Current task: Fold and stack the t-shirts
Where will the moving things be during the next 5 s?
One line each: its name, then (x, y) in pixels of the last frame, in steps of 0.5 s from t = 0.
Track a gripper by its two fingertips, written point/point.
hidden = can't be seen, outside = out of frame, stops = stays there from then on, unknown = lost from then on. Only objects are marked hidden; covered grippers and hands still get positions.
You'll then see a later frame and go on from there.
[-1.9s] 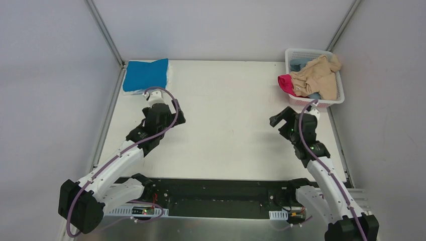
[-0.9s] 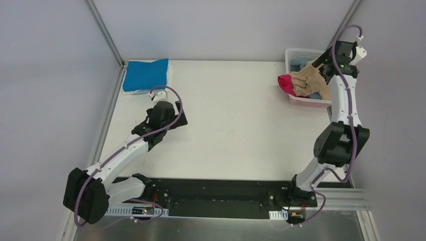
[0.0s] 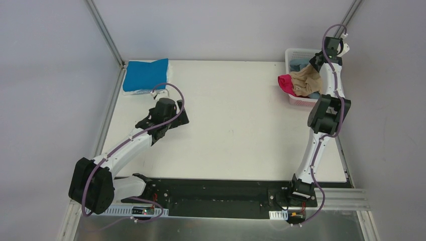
tan t-shirt: (315, 78) (315, 77) (287, 65) (256, 62) (214, 102) (232, 122) (234, 121) (234, 121) (234, 121) (233, 122) (227, 116)
robot's left gripper: (168, 121)/(186, 116) (167, 118)/(185, 113) (166, 118)/(184, 113) (165, 119)/(182, 114) (159, 124)/(177, 118) (160, 129)/(177, 122) (174, 132)/(191, 126) (195, 126)/(205, 121) (199, 125)/(199, 125) (196, 127)/(196, 127) (174, 111)/(174, 111)
robot's right gripper: (314, 64)/(315, 65) (324, 53)/(324, 53) (325, 18)/(325, 18) (262, 18)/(262, 18) (213, 63)/(213, 63) (258, 104)/(261, 106) (258, 92)/(275, 100) (221, 87)/(238, 86) (212, 92)/(227, 90) (219, 93)/(219, 93) (249, 68)/(249, 68)

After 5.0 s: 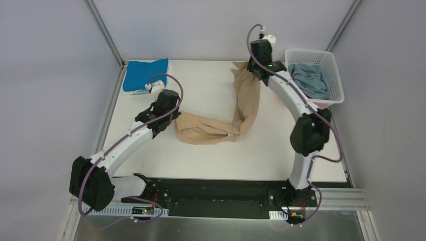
tan t-shirt: (226, 115) (223, 89) (215, 129) (210, 134) (217, 127) stops
robot's left gripper: (173, 109)/(173, 109) (138, 87)/(138, 87) (104, 89)/(104, 89) (120, 85)/(120, 85) (151, 84)/(151, 84) (155, 78)/(171, 71) (155, 93)/(172, 83) (181, 124)/(197, 118) (176, 125)/(193, 118) (171, 124)/(188, 117) (167, 123)/(183, 115)
robot's right gripper: (253, 65)/(253, 65) (299, 53)/(299, 53) (325, 81)/(325, 81) (292, 98)/(292, 99) (277, 91)/(277, 91) (264, 70)/(277, 79) (249, 98)/(266, 105) (230, 135)/(245, 140) (229, 137)/(240, 142) (231, 133)/(241, 137) (233, 132)/(238, 134)

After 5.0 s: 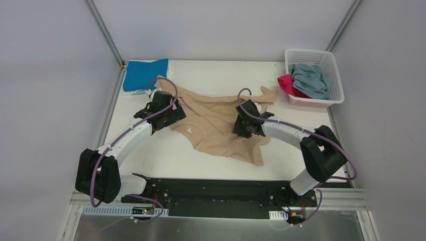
tan t-shirt: (216, 124) (216, 124) (216, 124) (216, 124) (211, 119) (204, 111) (220, 104) (209, 132) (210, 133) (218, 136) (218, 136)
robot's left gripper: (167, 123)/(183, 115) (150, 102)/(164, 91) (155, 84)/(165, 77) (156, 79)/(163, 74) (161, 79)/(161, 79) (142, 58)/(142, 58) (100, 56)/(100, 56) (72, 55)/(72, 55) (161, 54)/(161, 54) (179, 78)/(179, 78) (182, 74)/(183, 74)
robot's right gripper: (233, 132)/(238, 134) (242, 127)/(242, 127) (244, 124)/(244, 124) (243, 124)/(243, 124) (246, 120)/(246, 120) (271, 81)/(271, 81) (312, 62)/(312, 62) (328, 76)/(328, 76) (290, 77)/(290, 77) (279, 93)/(279, 93) (275, 85)/(276, 85)

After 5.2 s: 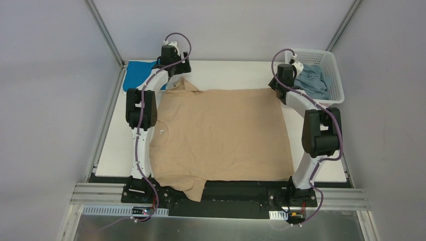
tan t-shirt: (218, 136) (218, 136) (218, 136) (218, 136) (218, 135) (218, 134) (218, 134) (218, 130) (218, 123) stops
robot's left gripper: (177, 70)/(190, 68) (179, 73)/(194, 69) (183, 86)/(197, 81) (187, 84)/(201, 78) (192, 70)/(204, 62) (183, 79)/(198, 73) (181, 92)/(197, 88) (182, 84)/(197, 79) (182, 76)/(195, 70) stops
robot's right gripper: (273, 82)/(278, 85) (249, 86)/(264, 94) (241, 112)/(256, 120) (241, 113)/(256, 120) (241, 112)/(256, 120) (245, 111)/(260, 119) (252, 107)/(268, 115) (258, 107)/(273, 115) (260, 97)/(275, 104) (261, 91)/(276, 99) (263, 90)/(277, 98)

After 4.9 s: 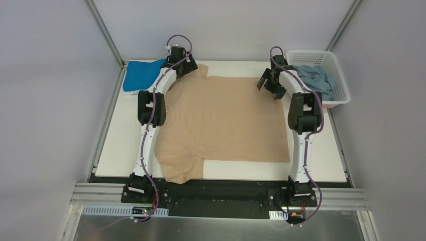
robot's left gripper: (183, 74)/(196, 68) (186, 72)/(198, 64) (189, 69)/(201, 62) (188, 81)/(203, 75) (181, 153)/(199, 151) (173, 180)/(186, 177) (180, 177)/(183, 176) (187, 171)/(187, 171) (191, 167)/(191, 167) (192, 161)/(192, 161) (190, 153)/(190, 153)
robot's right gripper: (261, 90)/(276, 98) (264, 85)/(278, 93) (262, 82)/(276, 90) (261, 75)/(278, 83) (263, 117)/(279, 128) (266, 124)/(281, 135) (266, 124)/(280, 136) (277, 132)/(290, 147) (282, 143)/(291, 157) (285, 148)/(285, 148) (282, 145)/(282, 145)

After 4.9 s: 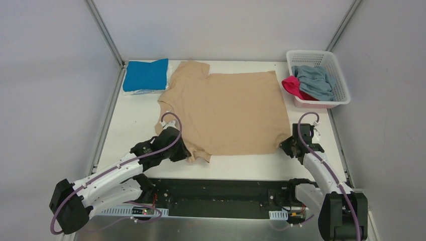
tan t-shirt: (220, 114) (221, 110) (222, 106) (222, 104) (222, 103) (222, 102) (222, 101) (222, 101) (222, 101) (222, 106) (222, 120)
robot's left gripper: (190, 154)/(190, 154) (190, 139)/(190, 139) (187, 121)/(187, 121) (185, 112)/(185, 112) (184, 106)/(184, 106) (187, 103)/(187, 103) (189, 98)/(189, 98) (182, 98)/(191, 96) (175, 97)/(191, 90) (177, 121)/(192, 114) (171, 140)/(185, 130)
robot's right gripper: (282, 146)/(282, 146) (283, 133)/(283, 133) (284, 119)/(284, 119) (283, 111)/(283, 111) (282, 107)/(282, 107) (282, 108)/(282, 108) (283, 109)/(283, 109) (280, 103)/(285, 108) (266, 99)/(279, 110) (258, 109)/(272, 119) (262, 128)/(275, 140)

